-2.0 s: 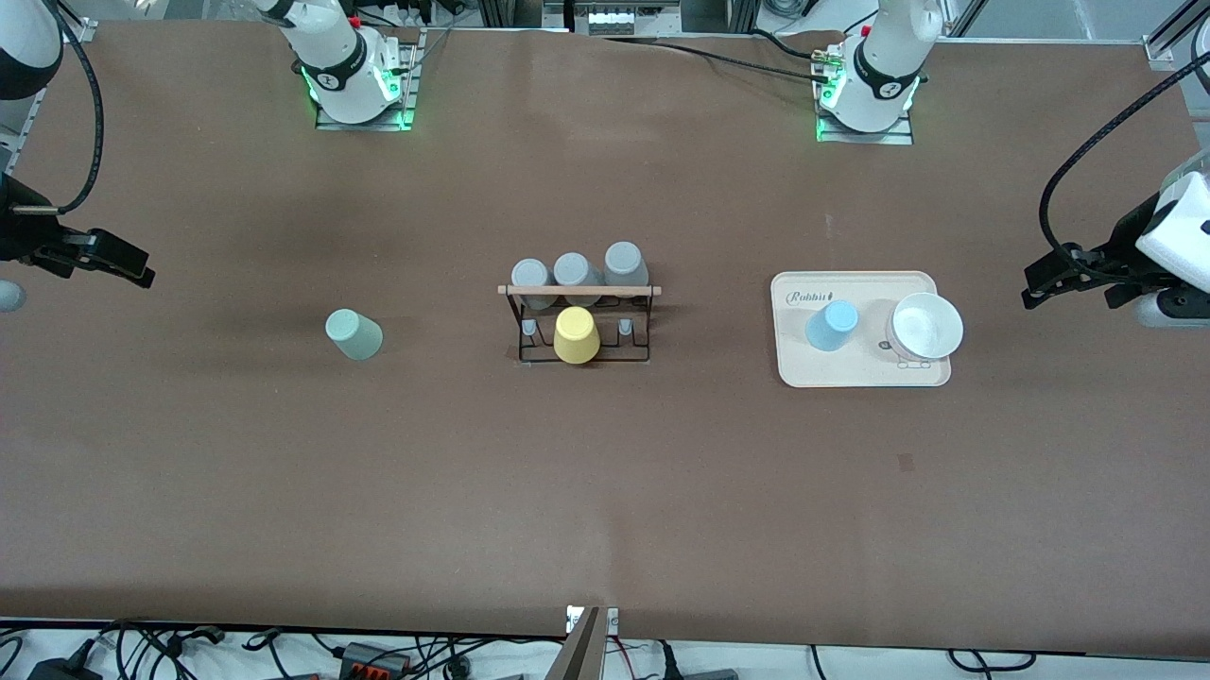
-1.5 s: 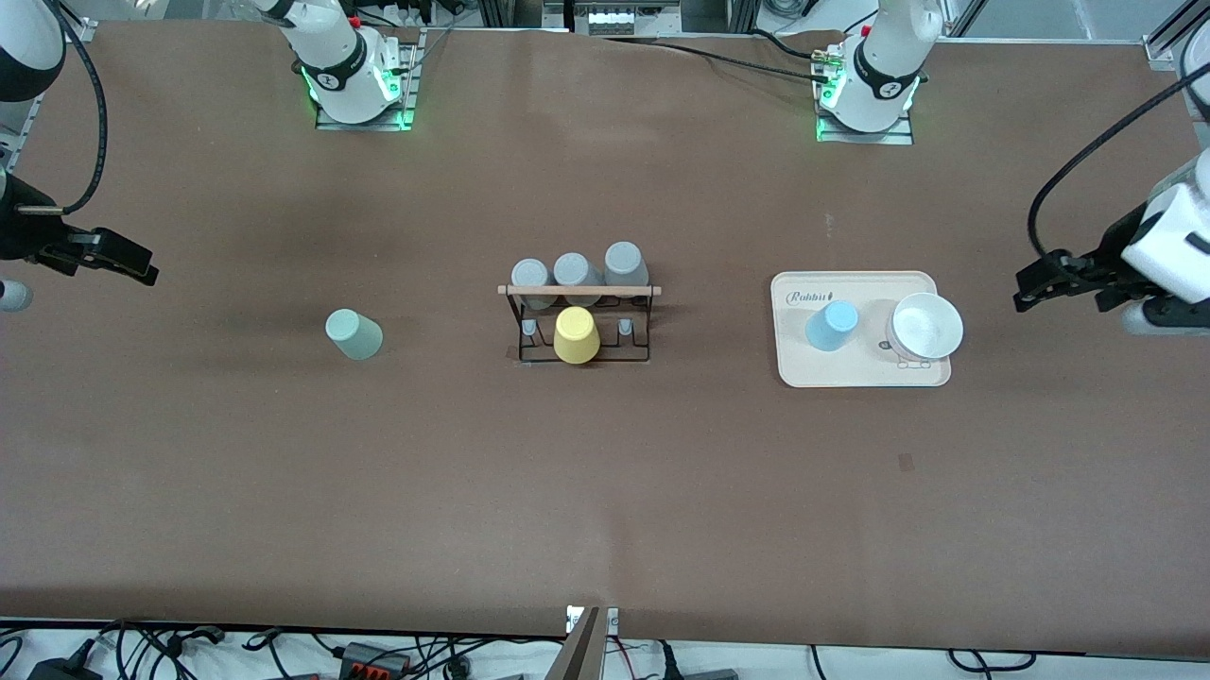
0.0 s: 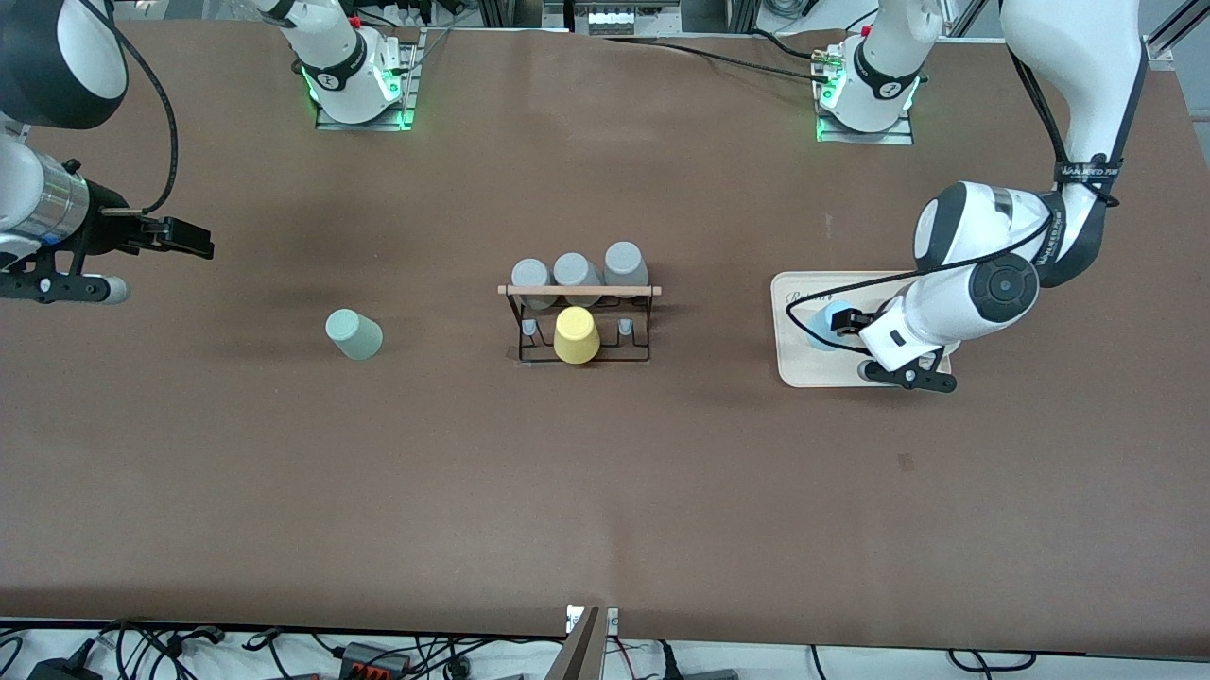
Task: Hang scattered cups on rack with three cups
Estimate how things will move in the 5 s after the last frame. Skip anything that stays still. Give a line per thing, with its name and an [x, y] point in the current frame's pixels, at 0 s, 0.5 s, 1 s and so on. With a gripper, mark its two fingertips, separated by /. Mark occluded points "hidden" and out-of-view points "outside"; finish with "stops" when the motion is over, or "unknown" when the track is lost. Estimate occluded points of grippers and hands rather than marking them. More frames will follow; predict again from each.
light blue cup: [832, 325] [832, 325] [832, 325] [832, 325] [835, 328] [843, 334] [850, 340] [781, 338] hidden [637, 312] [634, 318]
robot's left gripper: [841, 331]/[895, 340] [829, 317]/[880, 326] [824, 314]/[874, 322] [815, 312]/[864, 319] [812, 315]/[856, 318] [816, 321]/[851, 324] [842, 327]/[882, 331] [761, 320]/[804, 331] [676, 312]/[717, 323] [626, 302]/[666, 308] [609, 302]/[650, 306]
robot's right gripper: [141, 248]/[208, 252] [179, 240]/[246, 239] [185, 243]/[250, 242] [192, 243]/[258, 241] [191, 244]/[257, 242] [192, 244]/[257, 242] [212, 269]/[274, 267] [230, 283]/[290, 278] [250, 309]/[309, 302] [263, 318]/[320, 311] [290, 337]/[344, 330]

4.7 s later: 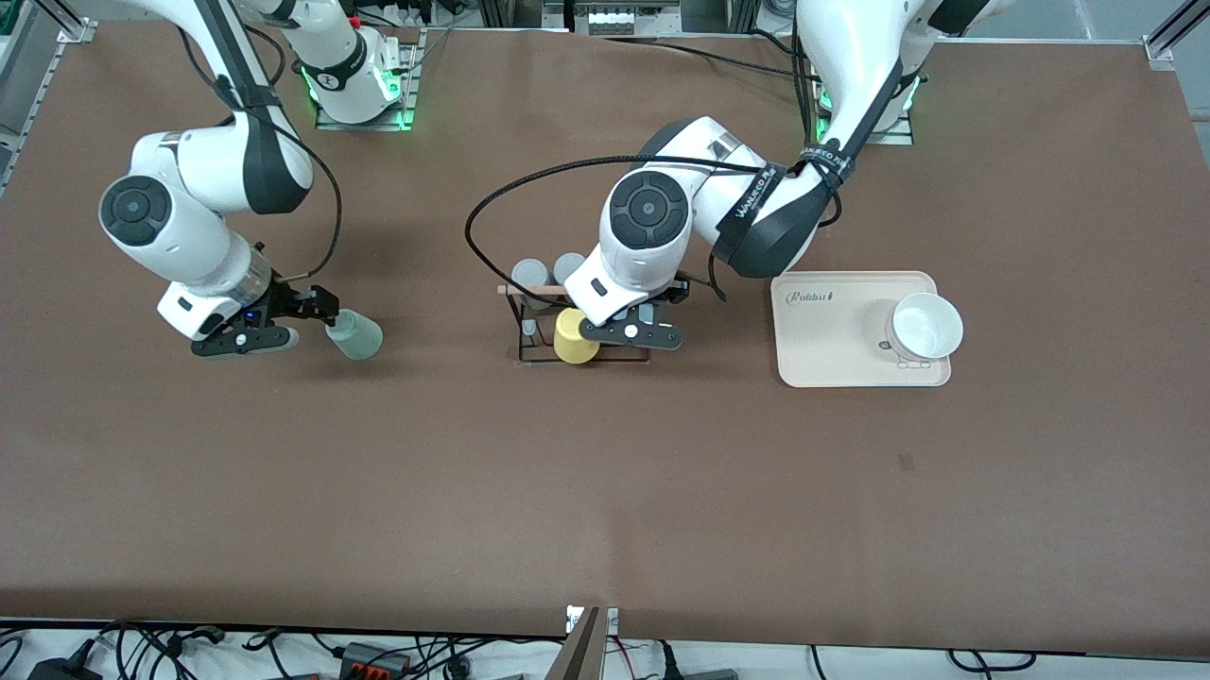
mint green cup: [354, 334] [354, 334] [354, 334] [354, 334] [353, 334] [347, 335] [344, 330] [373, 322] [431, 328] [471, 331] [511, 334]
robot's left gripper: [612, 295]/[652, 300] [605, 309]/[646, 313] [607, 312]/[646, 316] [611, 317]/[649, 320] [606, 318]/[656, 322] [642, 339]/[702, 339] [802, 382]/[869, 374] [950, 377]/[1025, 374] [1053, 323]/[1129, 317] [1026, 314]/[1101, 310] [1019, 309]/[1092, 305]
robot's right gripper: [273, 328]/[329, 321] [299, 341]/[352, 335] [315, 337]/[366, 333] [319, 331]/[368, 328] [321, 330]/[368, 326] [327, 331]/[361, 329] [304, 315]/[343, 315] [345, 302]/[388, 308] [410, 312]/[453, 320] [462, 315]/[503, 323] [487, 318]/[526, 325]

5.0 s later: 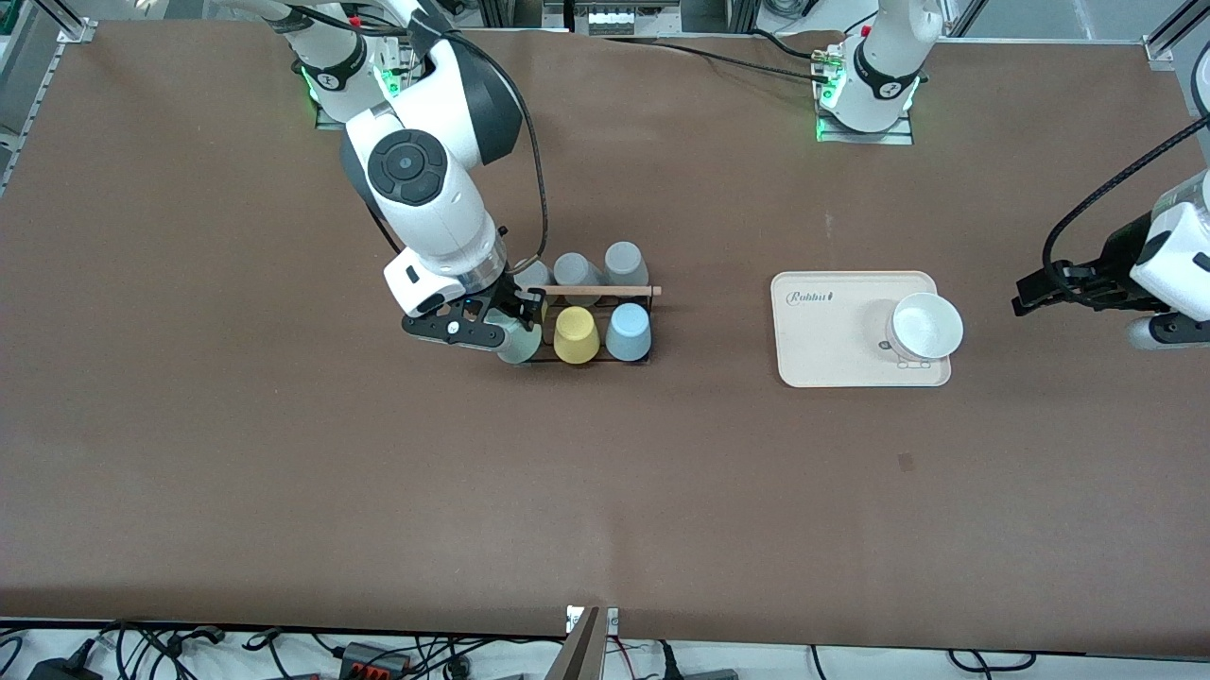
robot's right gripper: [487, 318]/[527, 325] [505, 313]/[544, 318] [504, 310]/[542, 316] [504, 308]/[541, 313] [504, 311]/[541, 317] [506, 315]/[543, 320] [499, 314]/[549, 322] [495, 313]/[550, 321] [385, 300]/[447, 314] [119, 282]/[186, 296] [19, 250]/[98, 265]

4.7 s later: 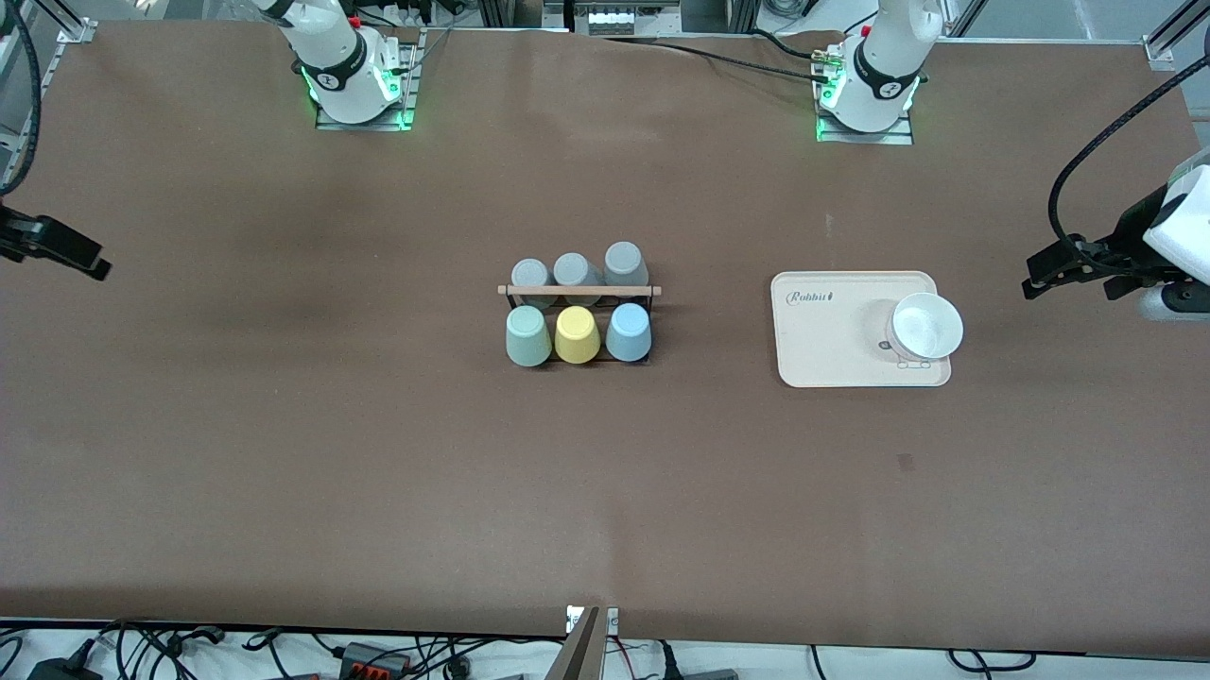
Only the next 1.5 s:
robot's right gripper: [32, 257]/[106, 274] [46, 249]/[122, 260] [63, 250]/[139, 258] [73, 253]/[147, 260]

